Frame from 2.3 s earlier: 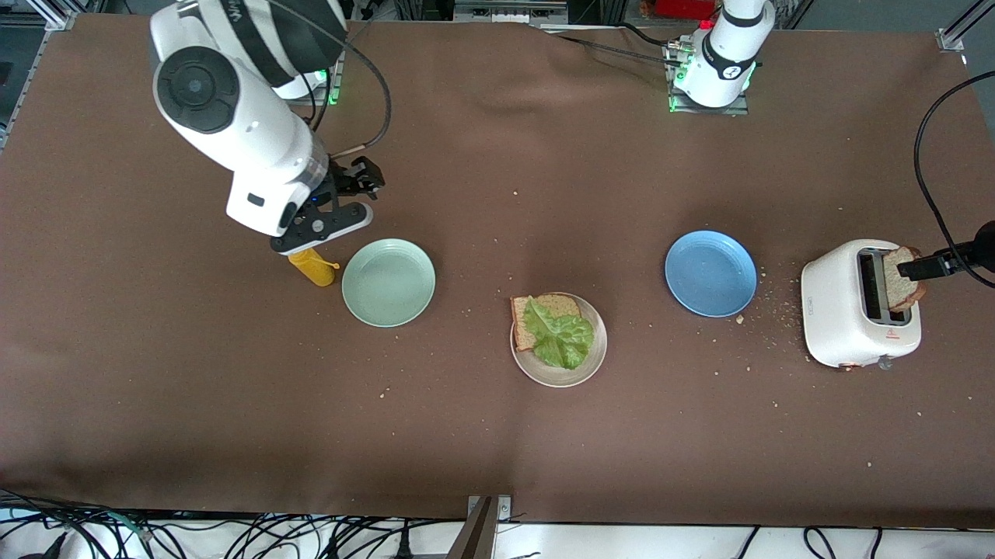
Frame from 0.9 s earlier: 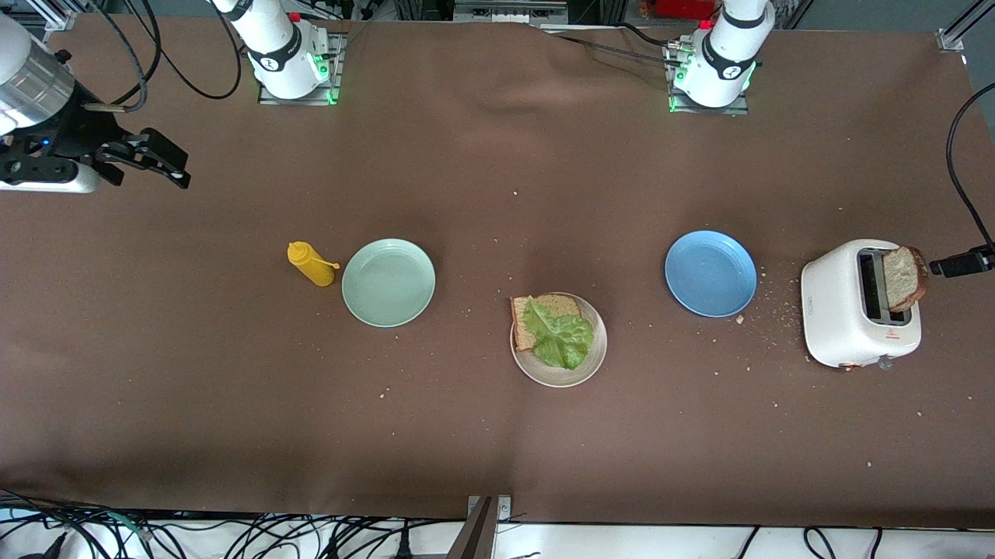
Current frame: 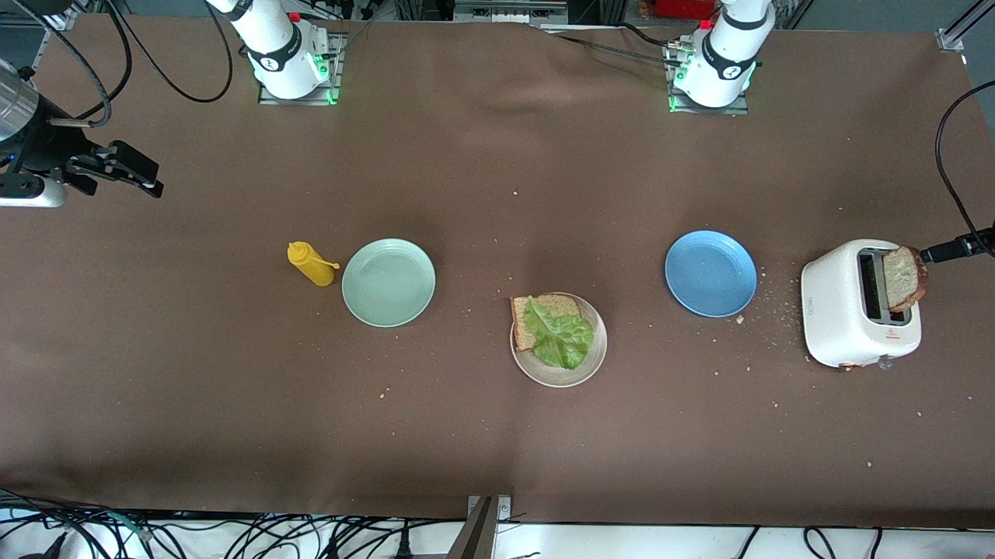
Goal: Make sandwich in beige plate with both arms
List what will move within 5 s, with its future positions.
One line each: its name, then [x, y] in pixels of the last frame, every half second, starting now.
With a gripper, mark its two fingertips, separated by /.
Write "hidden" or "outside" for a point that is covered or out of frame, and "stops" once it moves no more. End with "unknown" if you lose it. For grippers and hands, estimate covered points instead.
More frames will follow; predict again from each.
slice of toast bread: [905, 278] [905, 278] [911, 279] [916, 279] [870, 284] [805, 289] [741, 295] [666, 309] [600, 315] [551, 319] [549, 323]
robot's left gripper: [925, 257]/[971, 243] [907, 257]/[952, 244] [898, 262]/[928, 254] [915, 261]/[921, 260] [946, 245]/[950, 244] [894, 245]/[897, 244] [766, 270]/[768, 271] [677, 290]/[680, 291] [607, 294]/[609, 295] [560, 299]/[563, 299] [561, 304]/[564, 304]
robot's right gripper: [96, 190]/[157, 192] [96, 189]/[157, 191] [101, 185]/[161, 187] [107, 188]/[166, 190] [119, 186]/[178, 187] [116, 188]/[175, 190] [87, 187]/[146, 193] [85, 186]/[143, 192] [78, 183]/[133, 191] [80, 181]/[134, 189] [83, 175]/[138, 183]

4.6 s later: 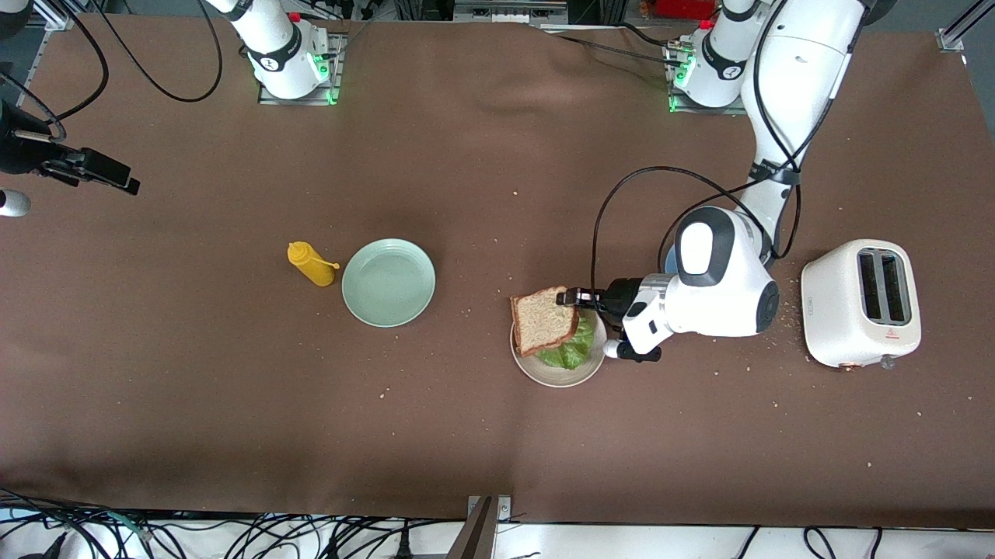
robot's left gripper: [556, 299]/[559, 299] [563, 305]/[568, 306] [569, 314]/[593, 314] [607, 338]/[635, 335] [703, 357]/[738, 350] [781, 339]/[821, 331] [810, 306]/[857, 299] [796, 253]/[852, 248] [821, 211]/[881, 206] [830, 218]/[892, 212] [845, 225]/[907, 217]
robot's right gripper: [80, 181]/[134, 188] [86, 176]/[141, 183] [102, 177]/[158, 181] [105, 177]/[162, 181] [100, 179]/[159, 183] [92, 183]/[152, 188] stops

